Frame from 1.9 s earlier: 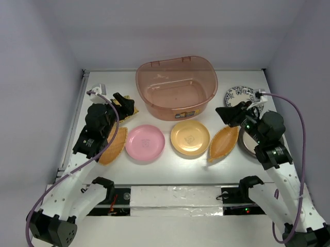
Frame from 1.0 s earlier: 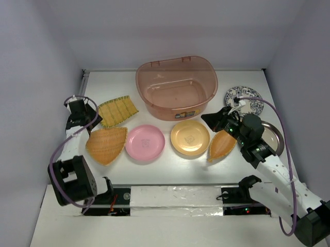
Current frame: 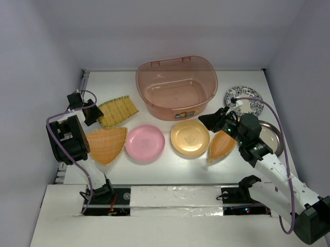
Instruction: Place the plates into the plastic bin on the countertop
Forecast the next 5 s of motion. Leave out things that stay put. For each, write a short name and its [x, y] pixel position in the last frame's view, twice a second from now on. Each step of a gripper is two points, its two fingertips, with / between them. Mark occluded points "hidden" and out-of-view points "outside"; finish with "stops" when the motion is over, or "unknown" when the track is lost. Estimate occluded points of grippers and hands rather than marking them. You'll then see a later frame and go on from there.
yellow-green woven tray: [117, 111] [118, 109] [105, 100] [103, 71] [171, 67] [175, 84] [177, 91] [177, 96] stops
pink round plate: [145, 143] [145, 143] [145, 143] [145, 143] [145, 143] [145, 143] [145, 143] [145, 143] [145, 143] [150, 140] [169, 99]
left gripper: [97, 108]/[104, 115] [101, 110]/[104, 113] [89, 100]/[90, 102] [86, 77]/[86, 80] [152, 62]/[152, 64] [154, 71]/[154, 73] [145, 68]/[145, 70] [132, 85]/[133, 88] [124, 109]/[124, 111] [122, 111]/[122, 113] [119, 110]/[119, 113]
right gripper: [198, 118]/[199, 116] [198, 117]/[199, 115] [199, 117]/[200, 115] [203, 116]/[204, 114] [208, 118]/[209, 116] [196, 125]/[197, 122] [174, 135]/[175, 133] [160, 143]/[162, 140] [161, 146]/[163, 142] [168, 140]/[169, 138] [188, 103]/[189, 101]

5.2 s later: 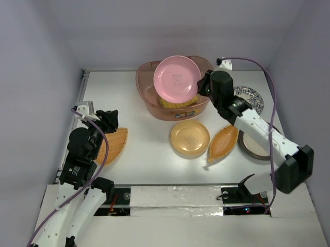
pink round plate: [177, 79] [174, 92] [176, 97] [176, 97] [176, 97] [176, 97] [176, 97] [177, 97] [179, 98] stops
orange fan-shaped wicker plate: [106, 145] [106, 145] [106, 145] [106, 145] [106, 145] [108, 138] [137, 106] [176, 77] [176, 87] [176, 90] [174, 90]
left gripper: [118, 110]/[118, 112] [117, 110]/[118, 112] [117, 110]/[117, 112] [115, 111]/[116, 113] [115, 111]/[116, 113] [114, 112]/[115, 114] [110, 112]/[111, 114] [112, 112]/[113, 114] [116, 111]/[117, 113] [125, 114]/[126, 116] [152, 128]/[153, 130]
right gripper: [197, 84]/[198, 82] [190, 93]/[191, 91] [170, 104]/[172, 99] [136, 134]/[139, 134] [123, 146]/[126, 147] [121, 137]/[123, 136] [150, 106]/[151, 104] [187, 78]/[189, 77] [186, 81]/[190, 84] [192, 82]/[197, 86] [207, 95]/[209, 93]

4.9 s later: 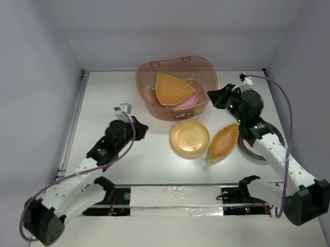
yellow round plate: [190, 137] [190, 137] [186, 131] [180, 124] [176, 99] [176, 91] stops
orange leaf-shaped wicker dish: [224, 142] [224, 142] [224, 142] [224, 142] [224, 142] [224, 142] [224, 142] [223, 142] [221, 143] [187, 88] [173, 88]
left gripper: [147, 126]/[148, 128] [171, 134]/[172, 136] [168, 128]/[169, 131] [161, 121]/[161, 123] [158, 97]/[158, 100] [168, 93]/[168, 95] [191, 117]/[191, 120] [210, 141]/[211, 145] [213, 136]/[213, 139] [176, 91]/[177, 93] [170, 85]/[171, 89]
right gripper: [207, 94]/[208, 92] [208, 102]/[209, 100] [210, 102]/[211, 100] [212, 103]/[213, 101] [219, 101]/[221, 99] [221, 101]/[223, 99] [224, 101]/[226, 99] [228, 103]/[230, 100] [228, 103]/[229, 101] [238, 101]/[240, 100] [233, 102]/[235, 100]

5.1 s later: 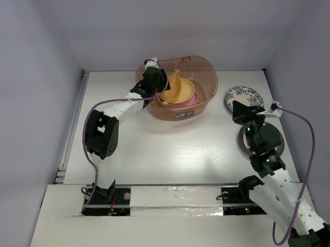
metal-rimmed cream plate: [261, 140] [261, 140] [261, 140] [261, 140] [261, 140] [245, 147] [231, 153] [231, 150] [217, 130] [194, 99] [175, 83]
left gripper: [169, 84]/[170, 89] [192, 102]/[193, 108] [233, 137]/[235, 142] [245, 135]/[246, 138] [244, 136]/[245, 138] [225, 144]/[226, 147] [214, 149]/[214, 152] [214, 142]/[215, 144] [202, 119]/[203, 121] [178, 92]/[179, 94] [161, 79]/[162, 81]
right gripper: [233, 102]/[235, 100] [248, 106]/[251, 105] [275, 114]/[279, 112] [263, 115]/[268, 114] [257, 116]/[262, 114] [254, 115]/[258, 113] [246, 114]/[250, 112] [245, 113]/[250, 112] [248, 114]/[253, 113] [250, 115]/[255, 114] [247, 114]/[251, 113]

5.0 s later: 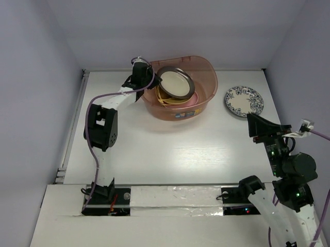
blue floral plate: [244, 101] [244, 101] [244, 101] [244, 101] [244, 101] [244, 102] [242, 105] [233, 120] [218, 135] stops
left gripper: [161, 79]/[162, 81] [161, 86]/[162, 90] [162, 115]/[162, 117] [164, 134]/[164, 136] [160, 137]/[161, 139] [160, 137]/[161, 139] [161, 138]/[161, 140] [162, 139]/[162, 141] [172, 141]/[172, 143] [191, 138]/[192, 141] [200, 136]/[201, 140]
right gripper: [247, 114]/[251, 113] [235, 115]/[237, 114] [224, 119]/[226, 117] [231, 104]/[234, 104] [236, 107]/[239, 109] [235, 110]/[238, 113] [233, 114]/[236, 117] [218, 126]/[221, 128] [204, 134]/[207, 135] [211, 121]/[213, 119] [218, 126]/[220, 123]

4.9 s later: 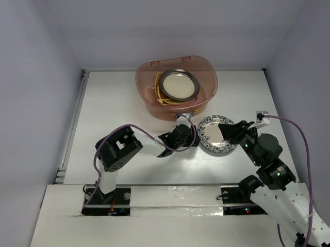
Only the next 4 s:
blue floral plate: [218, 134] [217, 137] [215, 140] [213, 143] [199, 106] [177, 77] [179, 83] stops
left gripper: [199, 137]/[200, 141] [199, 136]/[200, 139] [198, 135]/[199, 138] [197, 134]/[198, 136] [181, 100]/[181, 102] [160, 75]/[161, 77] [160, 76]/[162, 80] [139, 69]/[157, 74] [133, 96]/[134, 98]
right gripper: [218, 126]/[219, 123] [221, 125]/[223, 123] [225, 125]/[227, 123] [229, 124]/[230, 122] [240, 122]/[242, 120] [230, 121]/[232, 119] [224, 121]/[226, 119] [226, 119]/[228, 117] [259, 123]/[262, 122]

